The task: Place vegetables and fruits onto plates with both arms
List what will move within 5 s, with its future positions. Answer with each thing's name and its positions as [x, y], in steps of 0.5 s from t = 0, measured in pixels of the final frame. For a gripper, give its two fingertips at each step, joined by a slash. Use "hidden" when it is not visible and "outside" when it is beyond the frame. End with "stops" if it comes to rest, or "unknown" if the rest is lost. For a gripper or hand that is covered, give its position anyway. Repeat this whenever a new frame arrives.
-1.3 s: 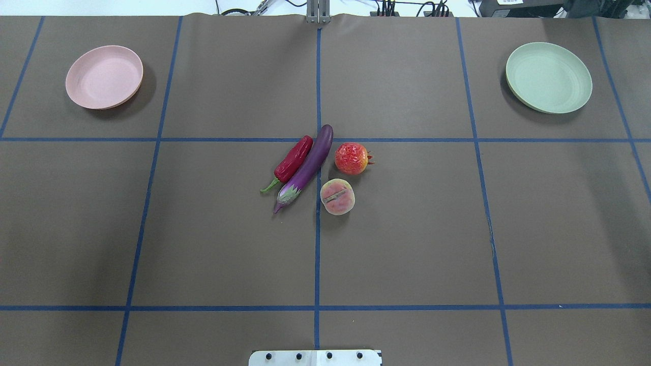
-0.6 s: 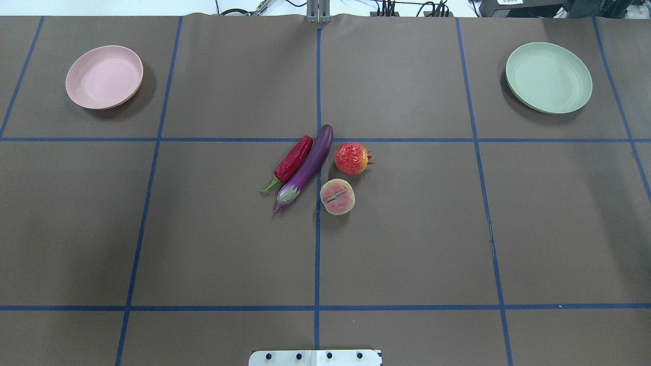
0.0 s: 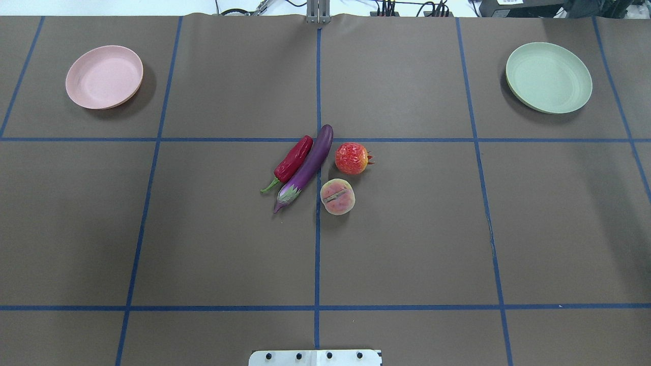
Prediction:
robot's left gripper: outside outside outside/[28, 100] [100, 103]/[136, 108] [202, 117]/[240, 118] [258, 129]/[293, 128] [271, 141]/[303, 141] [276, 148]/[306, 148] [282, 152]/[303, 152] [287, 160]/[307, 161] [291, 153]/[303, 151]

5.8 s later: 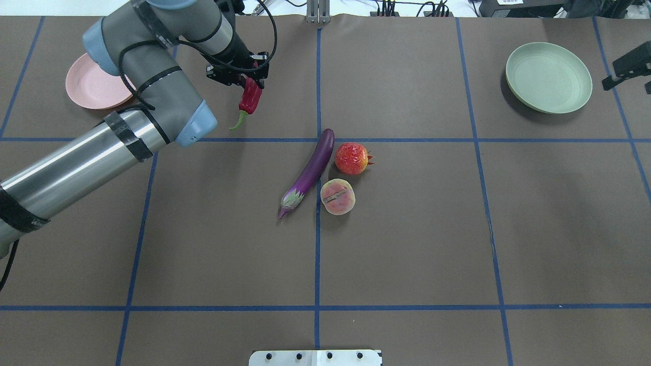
red chili pepper: [249, 98] [213, 78] [182, 67] [139, 53] [102, 46] [97, 56] [96, 66] stops
red pomegranate: [352, 159] [352, 159] [352, 159] [352, 159] [352, 159] [352, 159] [352, 159] [352, 159] [352, 159] [358, 140] [390, 105]
robot's left gripper: [250, 90]/[262, 87] [215, 68]/[228, 67] [188, 61]/[200, 61] [147, 48]/[160, 48] [106, 44]/[120, 45] [88, 46]/[102, 49] [88, 53]/[107, 57] [78, 48]/[116, 58] [79, 47]/[116, 57] [96, 41]/[134, 49] [145, 43]/[182, 45]
robot's right gripper: [602, 89]/[642, 92] [490, 100]/[532, 109] [409, 117]/[451, 128] [366, 115]/[405, 126] [342, 120]/[377, 132] [334, 130]/[368, 143] [332, 137]/[366, 149] [334, 142]/[368, 153] [337, 149]/[369, 159] [342, 138]/[369, 147] [371, 88]/[401, 99]

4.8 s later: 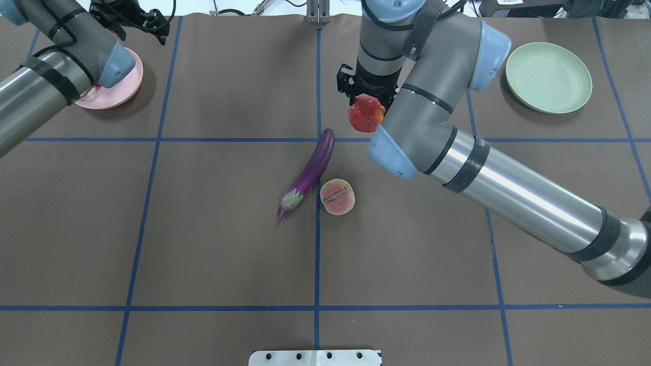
purple eggplant: [309, 174] [309, 174] [309, 174] [309, 174] [309, 174] [309, 174] [307, 163] [295, 132] [257, 94] [193, 52] [130, 39]
red pomegranate: [367, 114] [433, 87] [498, 61] [530, 54] [543, 53] [547, 56] [550, 60] [546, 70] [536, 81] [535, 82] hidden
robot's left gripper: [126, 40]/[163, 45] [196, 67]/[234, 66] [270, 112]/[308, 108] [291, 133]/[327, 131] [298, 144]/[333, 143] [302, 154]/[336, 153] [311, 149]/[327, 149] [296, 108]/[312, 107] [265, 72]/[281, 71] [203, 31]/[218, 31] [138, 16]/[153, 20]
robot's right gripper: [355, 106]/[384, 117] [415, 63]/[447, 73] [483, 49]/[517, 54] [518, 48]/[551, 49] [529, 48]/[560, 48] [536, 51]/[567, 50] [535, 59]/[565, 57] [531, 68]/[560, 66] [522, 79]/[551, 75] [509, 65]/[547, 59] [482, 52]/[521, 53]

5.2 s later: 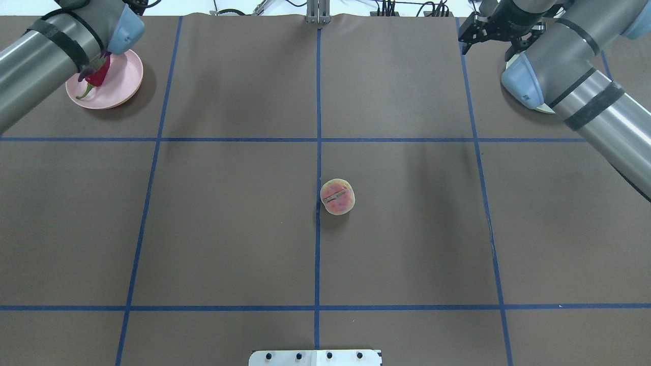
purple eggplant: [106, 34] hidden hidden [111, 78] stops
pink-yellow peach: [338, 196] [338, 196] [338, 196] [338, 196] [338, 196] [338, 196] [338, 196] [343, 190] [360, 169] [377, 149] [421, 119]
robot's left gripper: [121, 19]/[137, 23] [109, 42]/[124, 47] [113, 55]/[128, 61] [103, 49]/[134, 61] [103, 36]/[140, 51] [103, 31]/[141, 44] [87, 36]/[127, 50] [74, 42]/[115, 56] [45, 56]/[88, 71] [8, 87]/[53, 101] outside/[24, 122]
robot's right gripper: [467, 53]/[506, 58] [434, 64]/[473, 75] [408, 84]/[446, 99] [380, 116]/[419, 131] [345, 150]/[384, 163] [319, 168]/[357, 179] [319, 183]/[355, 193] [322, 191]/[358, 200] [322, 188]/[354, 196] [333, 155]/[368, 165] [402, 112]/[439, 119]

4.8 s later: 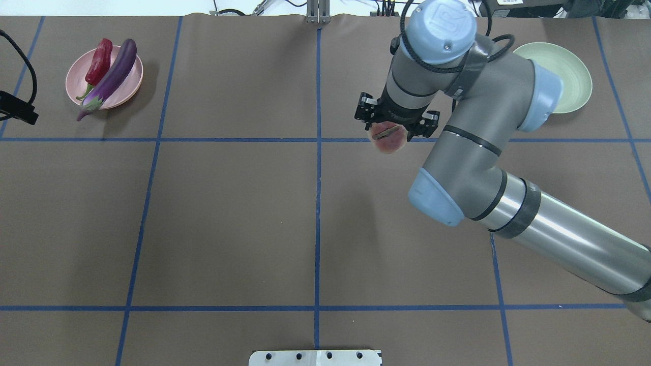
pink-yellow peach: [389, 135] [483, 87] [554, 48] [575, 44] [573, 57] [567, 64] [564, 65] stops
robot's left gripper: outside/[33, 119] outside outside outside outside outside outside outside outside outside outside
robot's right gripper: [371, 127]/[408, 136] [462, 87]/[499, 87] [537, 49]/[572, 43] [559, 45]/[593, 38] [557, 63]/[589, 54] [551, 67]/[583, 59] [555, 51]/[592, 42] [602, 37]/[644, 29] outside outside outside

